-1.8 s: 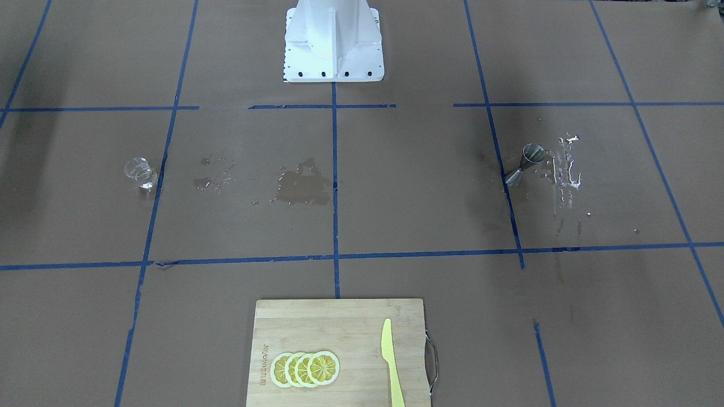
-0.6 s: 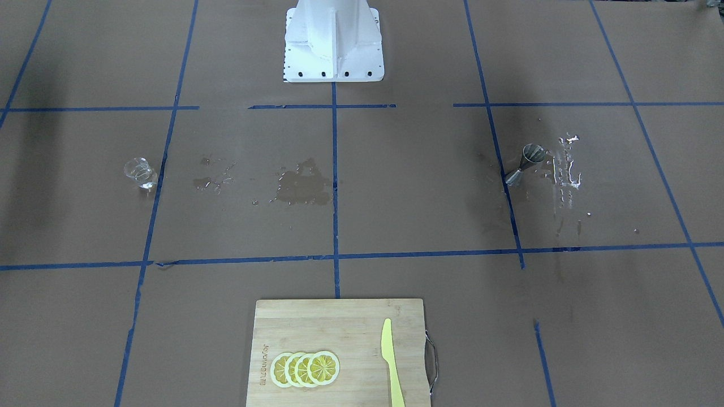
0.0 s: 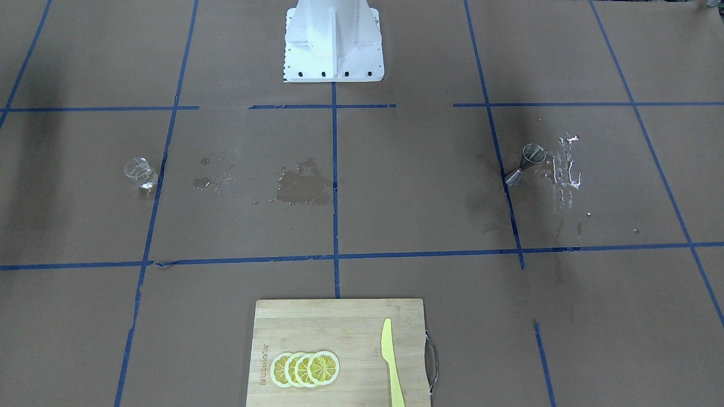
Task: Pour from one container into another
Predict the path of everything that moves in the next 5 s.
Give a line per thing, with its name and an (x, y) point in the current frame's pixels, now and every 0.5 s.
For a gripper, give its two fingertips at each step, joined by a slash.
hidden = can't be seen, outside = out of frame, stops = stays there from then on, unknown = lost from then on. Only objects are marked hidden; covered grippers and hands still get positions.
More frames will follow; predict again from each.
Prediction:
robot's left gripper: outside outside outside/(711, 136) (688, 168)/(642, 141) (609, 162)/(569, 140) (557, 162)/(519, 146) (562, 163)/(523, 153) (554, 163)/(517, 154) (546, 167)/(509, 160) (540, 174)/(505, 167) (531, 178)/(513, 174)

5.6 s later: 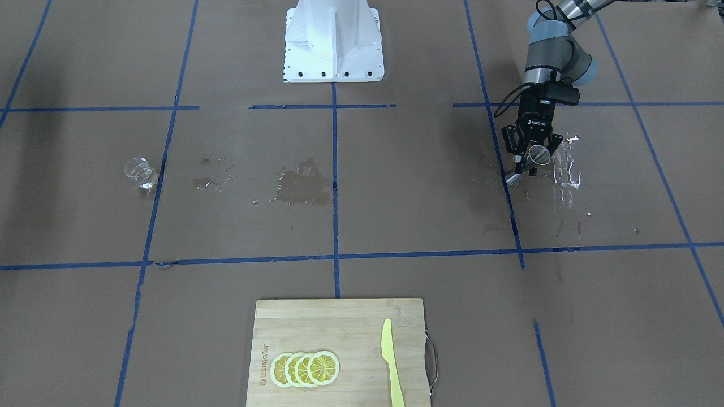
steel jigger: (528, 164) (531, 159) (532, 155) (509, 145) (486, 136) (450, 135) (403, 144) (356, 153) (329, 158) stops
robot's left gripper: (532, 178)/(519, 175) (530, 176)/(522, 175) (529, 168)/(520, 166) (503, 148)/(495, 144) (481, 144)/(474, 137) (439, 152)/(434, 145) (374, 171)/(372, 163) (334, 173)/(333, 165) (324, 173)/(323, 164) stops
robot's right gripper: outside outside outside outside outside outside outside outside outside outside (68, 174)/(24, 167)

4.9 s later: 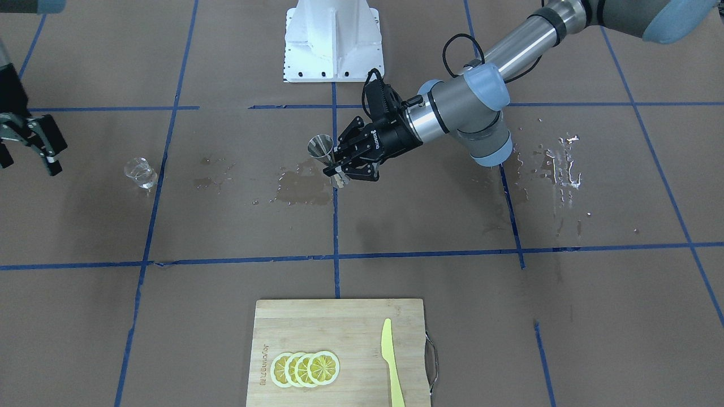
robot's right gripper: (54, 174)/(8, 167) (112, 171)/(71, 162) (129, 173)/(89, 166) (138, 173)/(97, 167) (150, 182)/(109, 176) (152, 183)/(111, 177) (154, 183)/(113, 177) (157, 182)/(116, 176) (162, 182)/(122, 176) stops

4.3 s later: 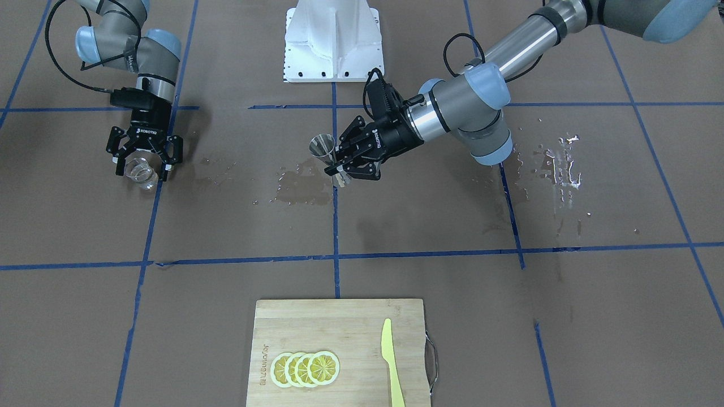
small clear glass measuring cup: (140, 173) (141, 172) (141, 172) (142, 170) (147, 163) (152, 156) (158, 159) (190, 153) (226, 145) (263, 138) (278, 135)
robot's right gripper: (161, 183)/(121, 177) (161, 183)/(122, 178) (152, 187)/(130, 184) (152, 187)/(130, 184) (155, 183)/(133, 181) (166, 171)/(142, 170) (169, 175)/(143, 173) (211, 171)/(182, 170) (253, 159)/(225, 159) (283, 153)/(255, 152) (289, 153)/(262, 151)

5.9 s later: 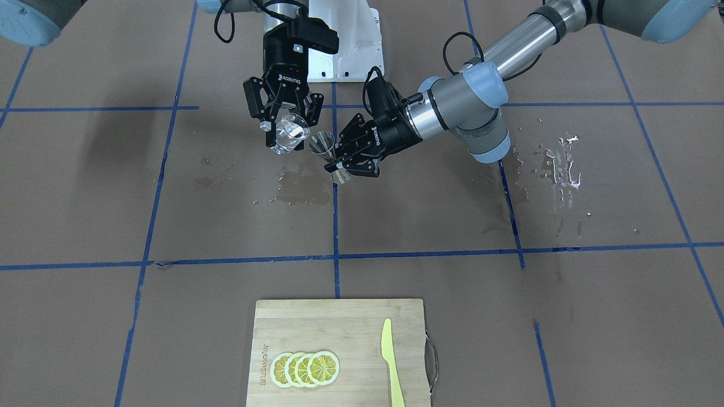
small clear glass measuring cup: (290, 133) (292, 132) (292, 131) (291, 130) (290, 129) (289, 128) (287, 127) (286, 127) (288, 123) (293, 117) (296, 113)
robot's right gripper: (298, 150)/(273, 147) (298, 149)/(276, 145) (295, 149)/(276, 143) (294, 148)/(277, 142) (292, 147)/(277, 140) (292, 144)/(279, 137) (289, 144)/(277, 136) (287, 144)/(276, 136) (287, 144)/(276, 136) (292, 138)/(279, 130) (304, 130)/(283, 125)

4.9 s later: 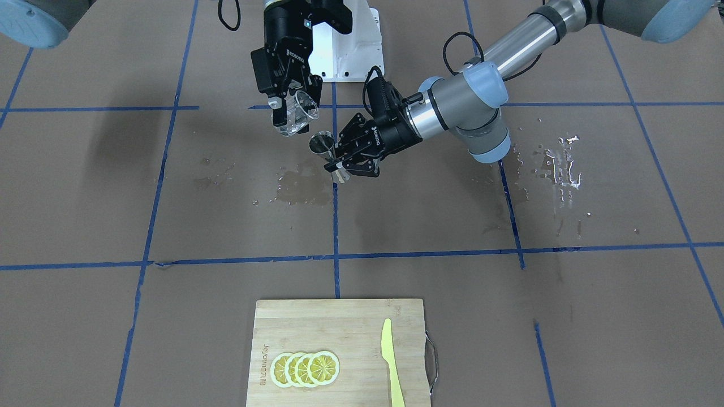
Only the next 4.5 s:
steel jigger: (329, 155) (330, 154) (342, 152) (369, 151) (410, 143) (457, 132) (504, 121) (521, 117) (531, 115) (539, 114)
small clear glass measuring cup: (296, 113) (294, 114) (281, 120) (272, 125) (268, 128) (265, 130) stops
robot's left gripper: (325, 169)/(324, 161) (325, 168)/(324, 159) (334, 166)/(332, 157) (359, 165)/(357, 156) (405, 166)/(403, 158) (452, 161)/(448, 153) (495, 139)/(491, 131) (534, 128)/(528, 120) (539, 127)/(533, 119) (525, 130)/(519, 122)
robot's right gripper: (302, 132)/(282, 125) (306, 131)/(280, 128) (294, 138)/(266, 138) (287, 142)/(259, 142) (280, 147)/(250, 147) stops

